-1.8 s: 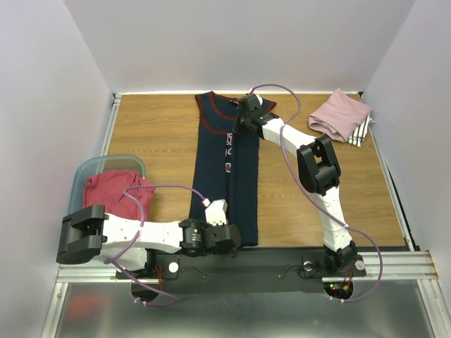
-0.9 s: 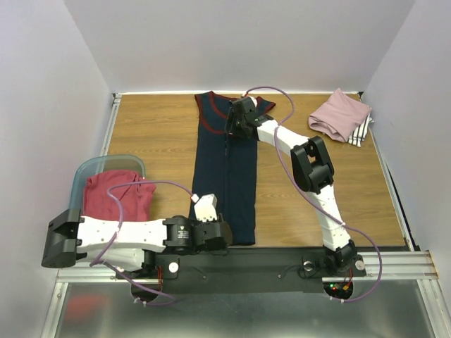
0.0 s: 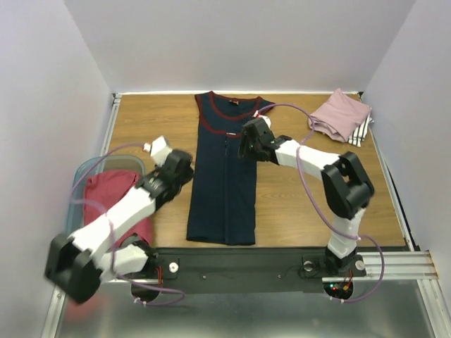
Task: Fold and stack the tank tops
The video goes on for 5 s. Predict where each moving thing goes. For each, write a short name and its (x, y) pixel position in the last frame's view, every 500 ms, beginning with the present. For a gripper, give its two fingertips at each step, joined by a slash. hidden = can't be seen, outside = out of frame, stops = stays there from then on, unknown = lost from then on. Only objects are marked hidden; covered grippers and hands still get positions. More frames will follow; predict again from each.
navy tank top with red trim: (226, 168) (235, 159) (241, 151) (240, 148) (239, 147) (239, 147) (239, 147) (239, 147) (239, 149) (236, 173) (231, 170)
robot's left gripper: (182, 175)/(191, 169) (200, 144)/(207, 142) (206, 122)/(212, 120) (203, 116)/(212, 112) (205, 158)/(213, 154) (204, 206)/(214, 200) (204, 210)/(214, 204) (206, 208)/(215, 202) (214, 210)/(214, 210) (221, 244)/(221, 244) (221, 231)/(221, 231)
robot's right gripper: (240, 154)/(253, 156) (247, 133)/(257, 135) (251, 115)/(263, 118) (253, 114)/(271, 118) (273, 162)/(290, 167) (271, 197)/(285, 202) (265, 202)/(276, 206) (262, 202)/(271, 206) (269, 209)/(269, 209) (270, 236)/(270, 236) (261, 219)/(261, 219)

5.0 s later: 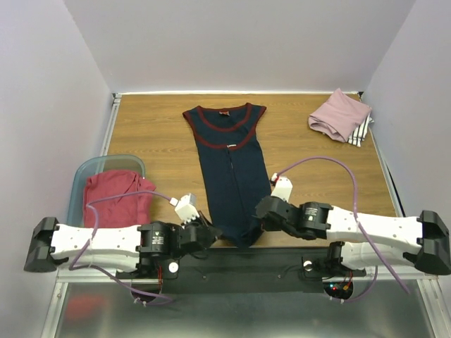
navy tank top with red trim: (231, 170) (230, 160) (228, 152) (228, 149) (228, 150) (230, 152) (258, 183) (271, 194) (267, 192) (250, 193) (242, 195)
robot's left gripper: (220, 231)/(220, 231) (208, 192)/(208, 192) (198, 154)/(198, 154) (193, 153)/(206, 146) (210, 152)/(215, 150) (223, 181)/(226, 180) (226, 210)/(231, 208) (208, 193)/(215, 189) (211, 173)/(218, 170) (193, 164)/(200, 160) (195, 156)/(203, 152)
robot's right gripper: (261, 219)/(261, 219) (258, 188)/(258, 188) (254, 150)/(254, 150) (243, 142)/(262, 143) (245, 169)/(257, 169) (256, 188)/(262, 189) (235, 234)/(242, 233) (220, 228)/(235, 225) (251, 188)/(265, 189) (245, 197)/(250, 196) (238, 195)/(257, 192)

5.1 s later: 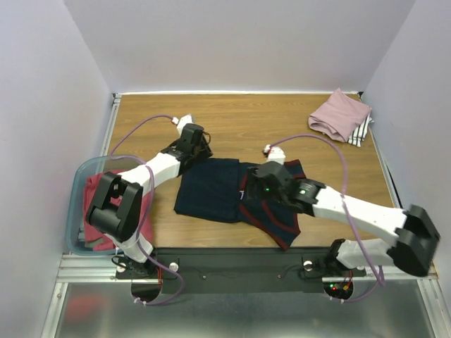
navy tank top with red trim: (241, 195) (238, 193) (226, 177) (223, 173) (223, 174) (223, 174) (223, 172) (223, 170) stops
robot's left gripper: (201, 155)/(210, 151) (217, 174)/(223, 171) (201, 159)/(207, 155) (202, 159)/(208, 155) (264, 177)/(265, 177) (273, 193)/(273, 193) (275, 195)/(275, 195) (275, 194)/(275, 194) (269, 174)/(275, 175) (245, 153)/(251, 152) (235, 167)/(240, 165)
robot's right gripper: (246, 188)/(265, 187) (279, 179)/(291, 181) (279, 197)/(290, 199) (266, 217)/(276, 217) (267, 219)/(274, 218) (272, 217)/(273, 217) (269, 201)/(270, 201) (279, 196)/(279, 196) (283, 195)/(283, 195) (283, 184)/(283, 184) (283, 188)/(284, 188)

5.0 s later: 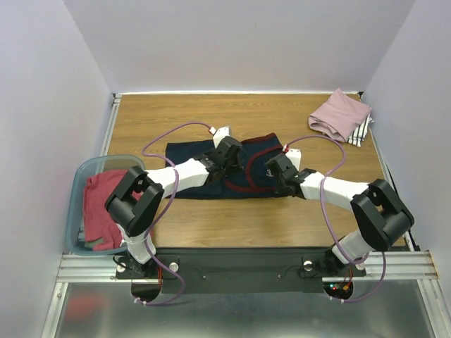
navy tank top with red trim: (225, 168) (225, 168) (225, 168) (225, 168) (225, 168) (225, 168) (225, 169) (225, 169) (230, 168) (236, 163) (236, 163)
robot's left gripper: (235, 167)/(240, 165) (232, 159)/(238, 158) (232, 136)/(237, 134) (234, 132)/(238, 131) (241, 136)/(245, 135) (250, 144)/(253, 143) (252, 147)/(255, 146) (252, 147)/(255, 147) (250, 148)/(253, 148) (250, 141)/(252, 141) (237, 139)/(240, 138)
robot's right gripper: (283, 188)/(284, 188) (275, 180)/(286, 182) (271, 142)/(282, 146) (262, 131)/(270, 135) (263, 133)/(272, 138) (267, 135)/(274, 140) (272, 140)/(272, 140) (277, 142)/(277, 142) (279, 135)/(279, 135) (284, 130)/(284, 130) (282, 125)/(288, 129)

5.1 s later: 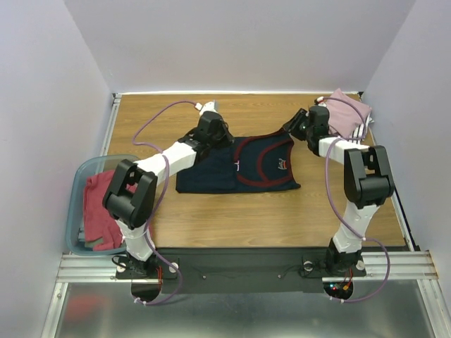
robot's left gripper: (229, 139)/(232, 138) (176, 138)/(181, 134) (174, 130)/(180, 126) (176, 135)/(181, 131) (176, 135)/(182, 131) (176, 139)/(182, 136) (177, 154)/(183, 150) (171, 158)/(181, 150) (177, 165)/(187, 157) (180, 160)/(183, 158) (179, 158)/(180, 158)
robot's right gripper: (283, 125)/(289, 129) (220, 169)/(227, 169) (176, 178)/(184, 176) (175, 186)/(183, 182) (177, 192)/(185, 188) (187, 192)/(187, 192) (200, 201)/(200, 201) (200, 200)/(200, 200) (200, 200)/(200, 200) (202, 200)/(202, 200) (197, 201)/(197, 201)

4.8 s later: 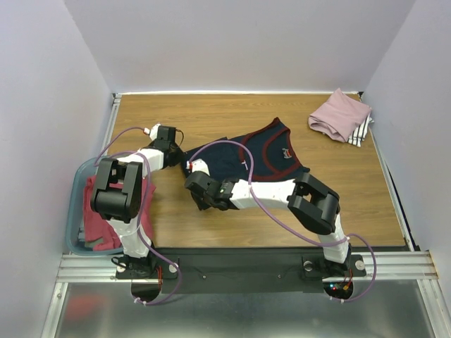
navy tank top with red trim: (243, 163) (216, 172) (204, 176) (226, 179) (256, 183) (260, 185) (203, 171) (204, 171) (211, 169) stops
robot's left gripper: (181, 159)/(181, 158) (168, 149)/(168, 148) (173, 122)/(174, 121) (224, 136)/(226, 136) (262, 140)/(263, 140) (238, 132)/(239, 132) (179, 115)/(180, 114) (198, 120)/(199, 119) (220, 134)/(229, 131) (201, 126)/(212, 121) (183, 159)/(187, 157)
robot's right gripper: (201, 201)/(201, 201) (170, 191)/(170, 191) (164, 184)/(164, 184) (207, 192)/(207, 192) (245, 198)/(245, 198) (219, 184)/(219, 184) (162, 175)/(162, 175) (177, 178)/(177, 178) (209, 204)/(221, 203) (224, 188)/(238, 188) (229, 195)/(236, 195)

